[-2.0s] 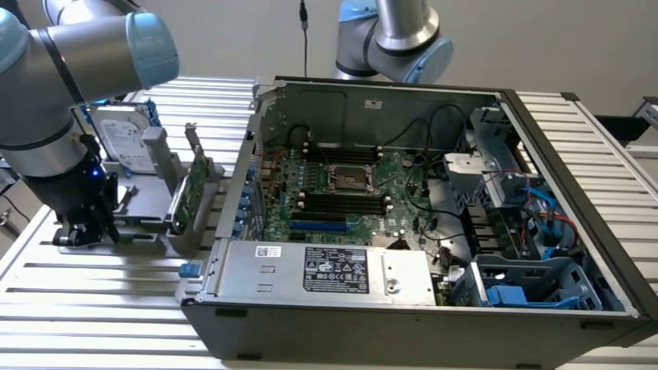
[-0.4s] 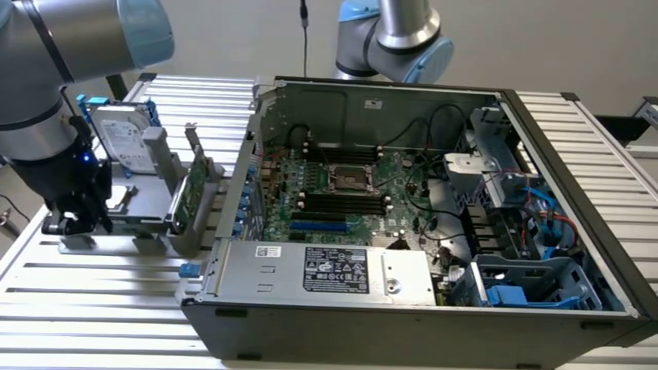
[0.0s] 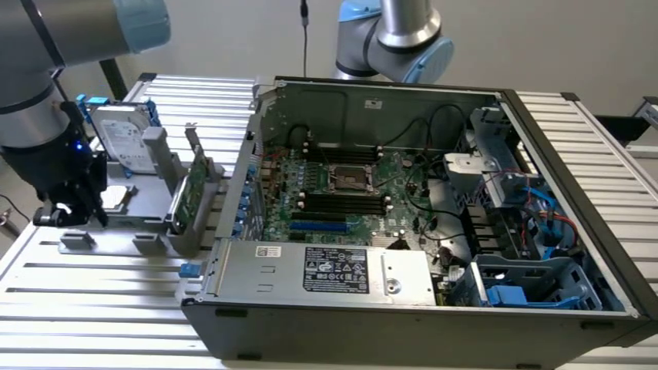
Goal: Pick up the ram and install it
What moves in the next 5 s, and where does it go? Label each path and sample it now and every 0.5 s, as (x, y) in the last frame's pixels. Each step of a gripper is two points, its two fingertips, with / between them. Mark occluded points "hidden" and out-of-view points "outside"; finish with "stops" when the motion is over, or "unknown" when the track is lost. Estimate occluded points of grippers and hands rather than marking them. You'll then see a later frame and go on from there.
green RAM stick: (97, 222) (92, 213) (89, 203) (87, 191) (95, 180) (104, 167) (115, 155) (129, 143) (148, 141) (168, 140) (188, 140)
gripper: (99, 223)/(97, 225) (92, 213)/(91, 216) (86, 203)/(85, 206) (87, 192)/(86, 195) (96, 181)/(95, 183) (107, 168)/(105, 170) (118, 154)/(116, 156) (132, 144)/(131, 146) (152, 141)/(151, 144) (172, 140)/(171, 142) (192, 140)/(191, 142)

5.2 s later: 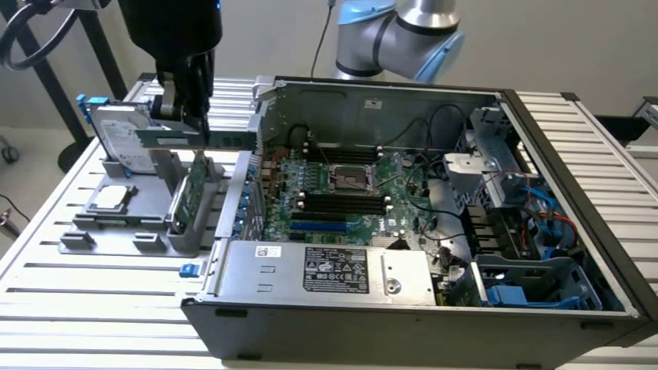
green RAM stick: (196, 140) (217, 140) (236, 141) (256, 142) (275, 141) (290, 137) (305, 134) (319, 130) (326, 126) (334, 123) (341, 119)
gripper: (200, 140)/(199, 143) (220, 141)/(219, 144) (239, 142)/(239, 144) (259, 142)/(259, 145) (278, 143)/(278, 146) (297, 143)/(297, 145) (309, 136)/(309, 139) (319, 129)/(319, 132) (329, 123)/(329, 125) (336, 119)/(336, 121) (341, 118)/(341, 120)

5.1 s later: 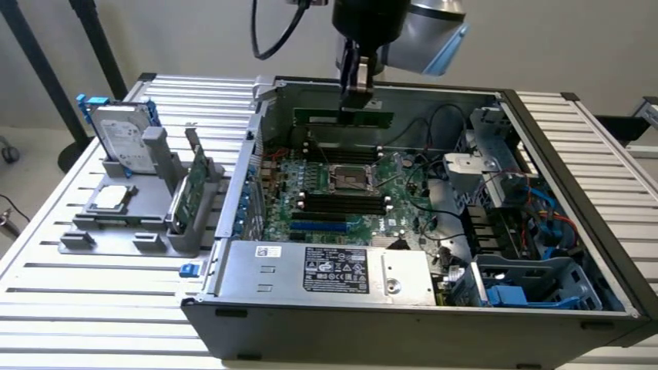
green RAM stick: (342, 118) (345, 121) (347, 124) (349, 128) (351, 132) (353, 135) (354, 137) (355, 139) (355, 139) (355, 141) (354, 144)
gripper: (342, 119)/(342, 121) (344, 122)/(344, 124) (345, 125)/(344, 127) (347, 128)/(346, 131) (350, 132)/(350, 134) (352, 136)/(351, 138) (353, 139)/(353, 141) stops

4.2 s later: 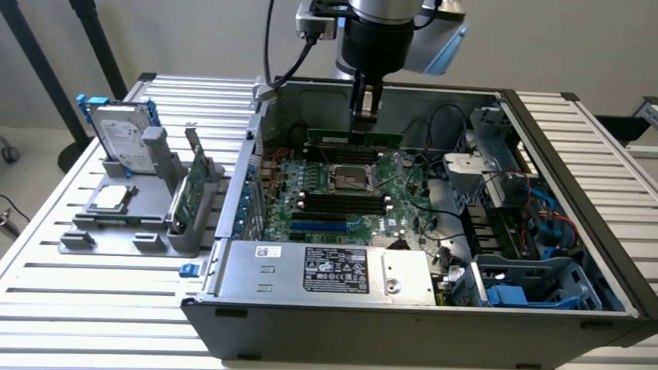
green RAM stick: (355, 139) (354, 142) (354, 146) (354, 149) (353, 154) (352, 158) (351, 163) (351, 169) (350, 173) (349, 178) (348, 183)
gripper: (353, 139)/(353, 141) (353, 140)/(353, 142) (352, 145)/(352, 147) (352, 150)/(352, 152) (351, 154)/(351, 156) (350, 159)/(350, 161) (350, 164)/(350, 166) (349, 169)/(349, 171) (349, 174)/(349, 176) (348, 180)/(348, 182) (347, 183)/(347, 185)

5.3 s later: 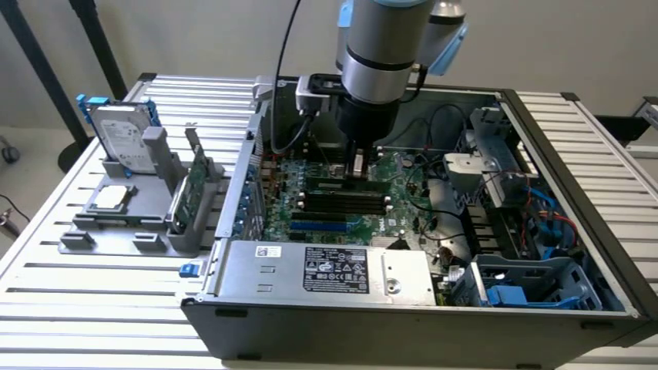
green RAM stick: (347, 186) (347, 189) (346, 191) (346, 194) (345, 196) stops

